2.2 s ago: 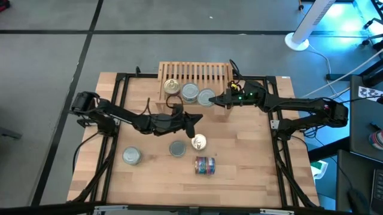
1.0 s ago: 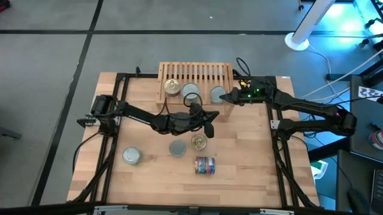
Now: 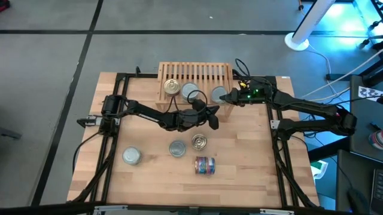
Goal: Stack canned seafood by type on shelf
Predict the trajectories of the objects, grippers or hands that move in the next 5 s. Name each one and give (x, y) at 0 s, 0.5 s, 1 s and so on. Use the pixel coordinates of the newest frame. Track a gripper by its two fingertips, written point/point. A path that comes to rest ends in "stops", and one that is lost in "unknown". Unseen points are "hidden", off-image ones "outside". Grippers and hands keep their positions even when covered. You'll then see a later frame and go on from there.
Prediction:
robot's left gripper: (219, 107)/(219, 107) (219, 106)/(219, 106) (219, 106)/(219, 106) (224, 106)/(224, 106) (223, 103)/(223, 103) (222, 102)/(222, 102) (223, 103)/(223, 103) (224, 110)/(224, 110) (223, 118)/(223, 118) (200, 126)/(200, 126) (188, 130)/(189, 131)
robot's right gripper: (220, 98)/(222, 100) (219, 98)/(222, 101) (219, 98)/(222, 101) (219, 98)/(222, 101) (219, 99)/(222, 102) (219, 104)/(221, 107) (219, 103)/(221, 106) (219, 101)/(222, 103) (224, 102)/(225, 103) (232, 116)/(233, 114) (230, 131)/(232, 127)

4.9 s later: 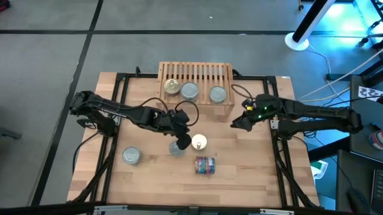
robot's left gripper: (189, 130)/(189, 131) (188, 132)/(191, 135) (189, 138)/(192, 140) (190, 138)/(192, 140) (192, 141)/(194, 142) (191, 141)/(193, 142) (191, 142)/(191, 142) (192, 141)/(192, 141) stops
robot's right gripper: (230, 127)/(232, 123) (225, 143)/(228, 137) (217, 148)/(220, 142) (216, 148)/(218, 143) (214, 148)/(217, 142) (214, 148)/(217, 143) (210, 150)/(213, 145) stops

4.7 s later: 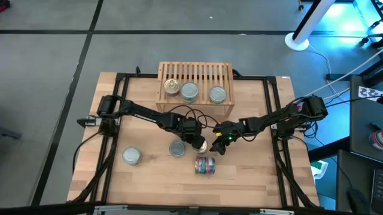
robot's right gripper: (210, 151)/(212, 146) (209, 149)/(212, 144) (207, 145)/(210, 140) (206, 144)/(209, 139) (205, 144)/(208, 139) (205, 147)/(207, 141) (204, 145)/(207, 139) stops

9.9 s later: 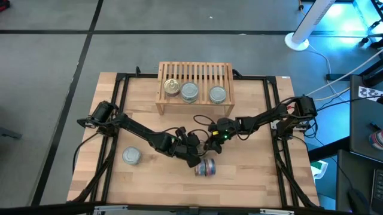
gold pull-tab can: (199, 149) (200, 150) (200, 150) (200, 150) (200, 149) (196, 148) (192, 146) (189, 143) (188, 135) (189, 129) (190, 129)
robot's left gripper: (198, 144)/(198, 144) (199, 144)/(199, 144) (200, 143)/(200, 143) (200, 142)/(200, 142) (200, 140)/(202, 143) (198, 135)/(201, 142) (183, 127)/(186, 135) (162, 119)/(167, 126) (166, 120)/(169, 125) (173, 120)/(176, 123) (178, 123)/(181, 126)
robot's right gripper: (204, 150)/(205, 144) (204, 150)/(204, 144) (204, 152)/(203, 145) (203, 150)/(203, 145) (203, 150)/(202, 145) (200, 148)/(200, 143) (197, 146)/(196, 141) (192, 144)/(191, 139) (194, 132)/(192, 128) (195, 129)/(194, 125) (194, 128)/(194, 124)

